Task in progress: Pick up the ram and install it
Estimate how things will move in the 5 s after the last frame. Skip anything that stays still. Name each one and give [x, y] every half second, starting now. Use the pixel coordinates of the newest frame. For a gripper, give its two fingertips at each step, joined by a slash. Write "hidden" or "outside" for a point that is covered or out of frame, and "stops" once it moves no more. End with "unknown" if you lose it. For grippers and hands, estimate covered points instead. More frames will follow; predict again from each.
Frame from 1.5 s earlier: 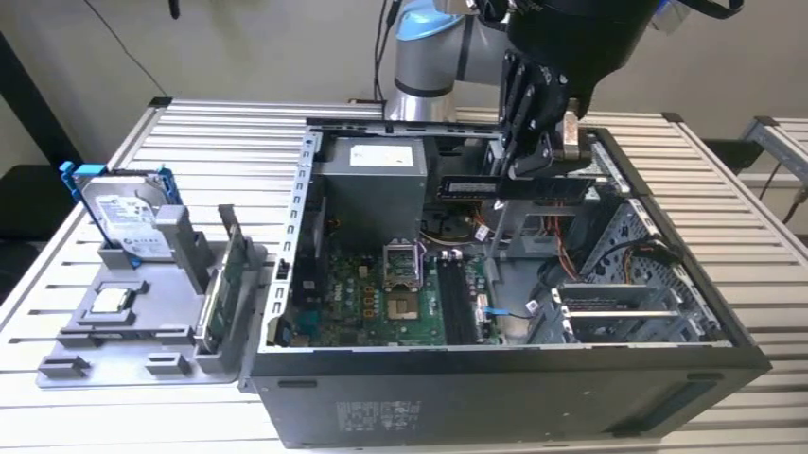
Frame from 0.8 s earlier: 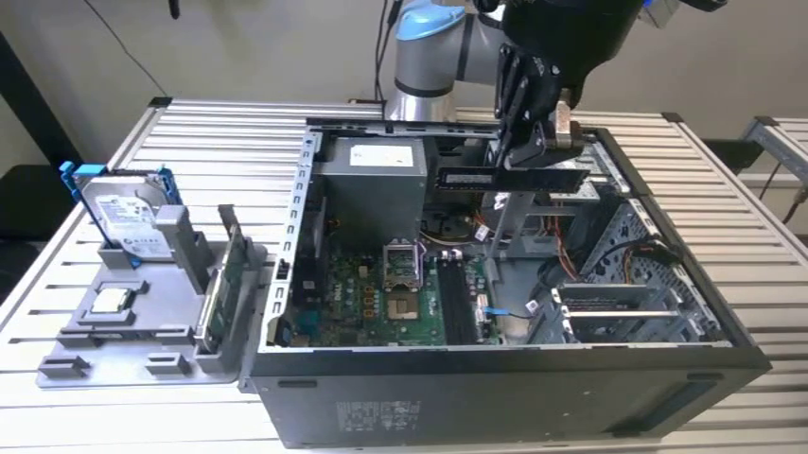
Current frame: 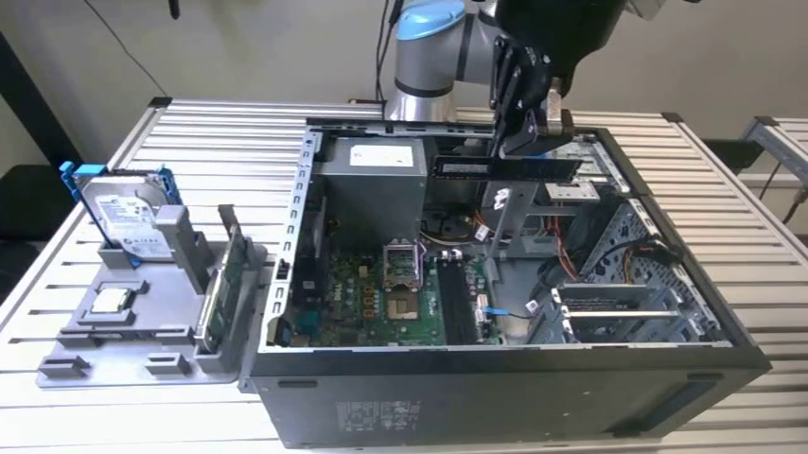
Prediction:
black RAM stick: [505, 169] [502, 163] [500, 156] [497, 150] [495, 146] stops
gripper: [497, 168]/[498, 171] [494, 162]/[495, 165] [491, 156]/[492, 159] [488, 150]/[489, 153] [485, 145]/[486, 148] stops

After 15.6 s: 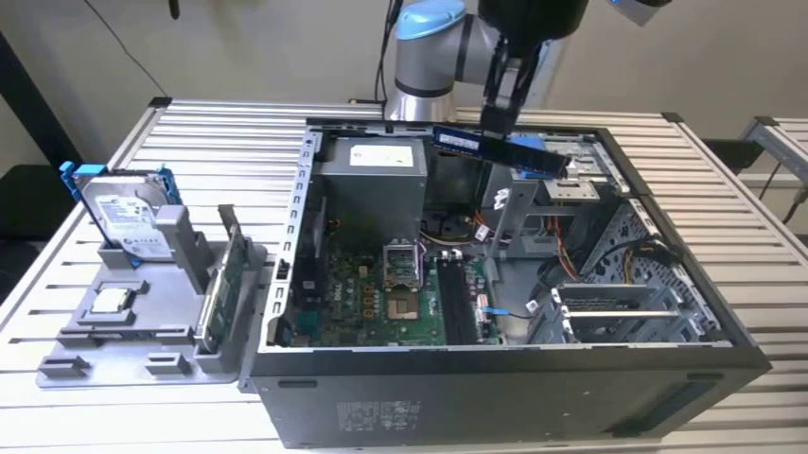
black RAM stick: [500, 151] [500, 153] [501, 154] [501, 155] [502, 156] [502, 158] [502, 159] [503, 161] [504, 164] [504, 168] [503, 173]
gripper: [490, 148]/[489, 151] [490, 149]/[489, 152] [490, 150]/[489, 152] [490, 150]/[489, 153] [490, 151]/[489, 154] [491, 152]/[490, 155] [493, 154]/[491, 156] [494, 156]/[492, 158] [495, 158]/[492, 160] [496, 161]/[493, 163] [495, 166]/[493, 168]

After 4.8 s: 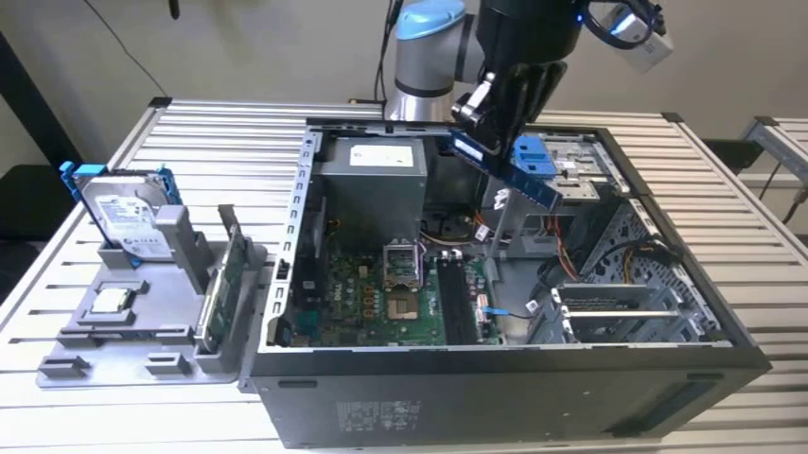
black RAM stick: [504, 170] [501, 178] [499, 181] [496, 186] [495, 190] [494, 193] [493, 196] [491, 200] [491, 203] stops
gripper: [496, 164]/[493, 166] [495, 170]/[492, 172] [493, 175]/[490, 176] [489, 178]/[486, 179] [487, 180]/[484, 181] [488, 182]/[485, 183] [489, 184]/[485, 185] [489, 187]/[485, 188] [489, 190]/[486, 191] [489, 194]/[485, 195] [487, 198]/[483, 199]

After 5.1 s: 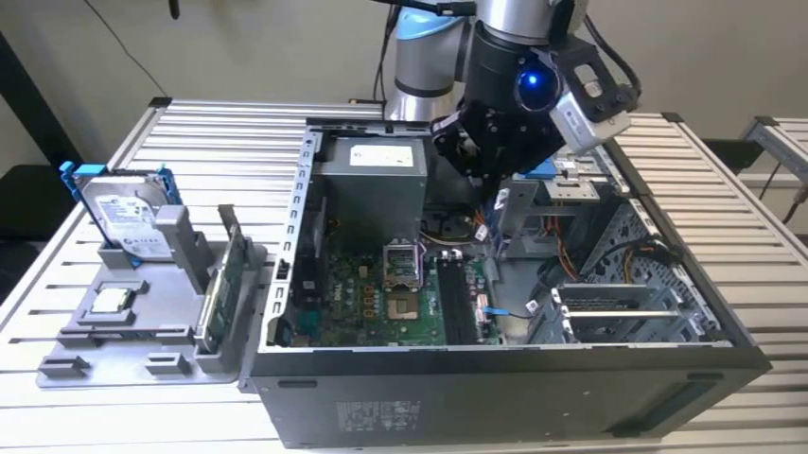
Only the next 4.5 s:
black RAM stick: [489, 209] [487, 214] [487, 217] [487, 221] [488, 225] [489, 227] [491, 228] stops
gripper: [487, 199]/[483, 199] [486, 202]/[482, 202] [485, 205]/[481, 205] [485, 208]/[481, 208] [485, 211]/[481, 211] [488, 213]/[484, 213] stops

